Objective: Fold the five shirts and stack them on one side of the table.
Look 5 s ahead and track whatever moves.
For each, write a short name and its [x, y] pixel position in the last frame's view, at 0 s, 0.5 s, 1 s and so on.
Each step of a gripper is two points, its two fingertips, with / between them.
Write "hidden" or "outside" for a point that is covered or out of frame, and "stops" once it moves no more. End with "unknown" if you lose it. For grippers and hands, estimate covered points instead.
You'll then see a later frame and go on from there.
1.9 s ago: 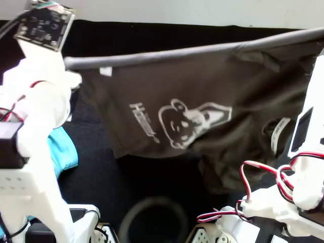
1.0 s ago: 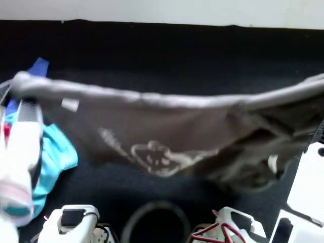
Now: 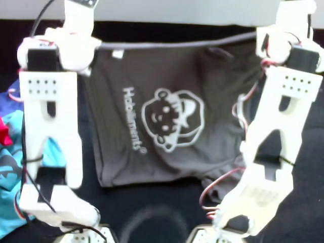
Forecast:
gray T-shirt: [178, 114] [176, 119] [174, 125] [174, 134] [176, 145] [180, 148] [180, 148] [180, 148] [180, 148] [180, 142] [181, 134]
left gripper: [91, 50]/[94, 54] [96, 54]/[99, 58] [99, 64]/[102, 67] [94, 96]/[97, 99] [89, 134]/[92, 136] [93, 158]/[96, 160] [94, 160]/[98, 162] [89, 136]/[89, 138] [96, 121]/[91, 124] [101, 114]/[97, 118] [99, 105]/[96, 106]
right gripper: [261, 42]/[265, 44] [253, 54]/[256, 56] [245, 68]/[249, 70] [244, 93]/[247, 95] [250, 135]/[253, 136] [253, 171]/[256, 173] [253, 174]/[258, 176] [251, 157]/[258, 160] [234, 136]/[244, 138] [230, 123]/[238, 124] [239, 110]/[244, 111]

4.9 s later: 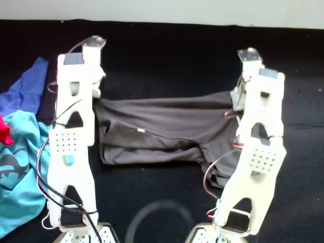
left gripper: [98, 105]/[95, 106] [103, 104]/[99, 106] [106, 114]/[103, 116] [107, 131]/[107, 133] [108, 141]/[111, 143] [107, 145]/[110, 147] [103, 147]/[106, 148] [103, 153]/[106, 155] stops
right gripper: [238, 112]/[242, 113] [244, 101]/[251, 103] [239, 106]/[246, 107] [227, 121]/[233, 123] [214, 140]/[219, 141] [225, 165]/[230, 166] [236, 166]/[241, 167] [235, 180]/[239, 181] [244, 184]/[248, 185] [245, 188]/[250, 190] [244, 194]/[249, 196]

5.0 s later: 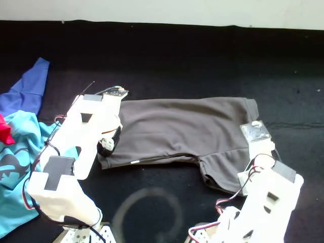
gray T-shirt: [183, 137] [183, 137] [183, 137] [183, 137] [182, 136] [180, 134] [178, 132] [176, 130] stops
right gripper: [244, 194]/[249, 196] [241, 197]/[248, 200] [240, 196]/[249, 198] [237, 199]/[245, 197] [242, 190]/[248, 188] [247, 176]/[251, 174] [243, 149]/[247, 148] [239, 122]/[243, 122] [232, 116]/[237, 117] [220, 134]/[224, 135] [203, 125]/[207, 125]

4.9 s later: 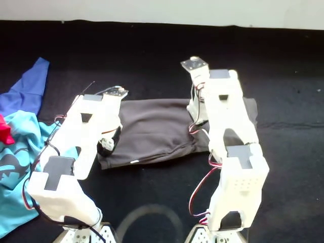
gray T-shirt: [175, 129] [175, 129] [175, 129] [168, 129] [161, 129] [154, 129] [172, 128] [191, 127] [195, 125] stops
left gripper: [103, 155]/[106, 156] [100, 144]/[104, 147] [98, 134]/[101, 137] [93, 132]/[94, 134] [88, 130]/[86, 132] [84, 128]/[79, 130] [133, 123]/[130, 123] [183, 117]/[181, 116] [207, 122]/[204, 120] [191, 113]/[187, 110] [184, 120]/[178, 118]
right gripper: [199, 125]/[204, 125] [216, 126]/[221, 126] [233, 127]/[238, 128] [237, 148]/[242, 149] [242, 170]/[246, 171] [246, 191]/[251, 193] stops

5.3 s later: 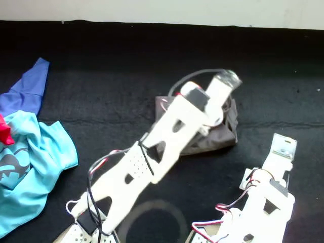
left gripper: [199, 139]/[192, 137] [215, 136]/[209, 133] [219, 140]/[214, 137] [224, 145]/[219, 142] [219, 146]/[213, 143] [178, 116]/[174, 114] [166, 111]/[162, 109] stops
right gripper: [246, 192]/[251, 193] [263, 205]/[267, 208] [262, 206]/[266, 209] [261, 206]/[264, 209] [260, 207]/[264, 210] [262, 206]/[265, 209] [248, 172]/[253, 174] [239, 166]/[245, 167] [240, 163]/[246, 165] [249, 125]/[257, 127] [235, 120]/[241, 121]

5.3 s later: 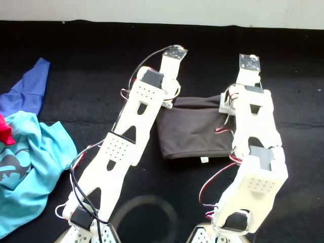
left gripper: [166, 112]/[162, 110] [164, 110]/[161, 109] [163, 109]/[159, 107] [163, 109]/[159, 107] [163, 109]/[159, 107] [163, 109]/[159, 107] [163, 109]/[159, 107] [151, 100]/[148, 99] [142, 95]/[138, 94] stops
right gripper: [226, 116]/[231, 117] [224, 115]/[230, 116] [215, 112]/[220, 112] [225, 111]/[230, 112] [235, 106]/[240, 107] [220, 133]/[225, 134] [232, 146]/[237, 147] [232, 128]/[237, 129] [220, 112]/[225, 112] [224, 107]/[229, 108] [235, 110]/[240, 111]

